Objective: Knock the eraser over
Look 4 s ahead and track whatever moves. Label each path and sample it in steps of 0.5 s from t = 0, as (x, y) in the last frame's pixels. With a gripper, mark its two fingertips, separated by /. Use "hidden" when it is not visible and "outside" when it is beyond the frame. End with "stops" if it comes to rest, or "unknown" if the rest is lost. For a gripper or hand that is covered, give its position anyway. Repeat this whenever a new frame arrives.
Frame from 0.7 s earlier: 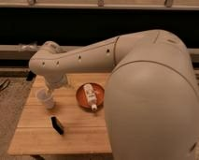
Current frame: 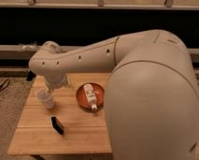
black eraser with orange label: (58, 125) (58, 125) (58, 125) (58, 125) (58, 125) (58, 125) (58, 125) (55, 126) (48, 133)
robot's right gripper: (72, 89)/(48, 98) (72, 89)/(48, 98) (72, 89)/(48, 98) (72, 89)/(48, 98) (76, 97)/(52, 107) (82, 106)/(60, 115) (82, 112)/(59, 121) (78, 115)/(56, 126) (73, 113)/(51, 126)

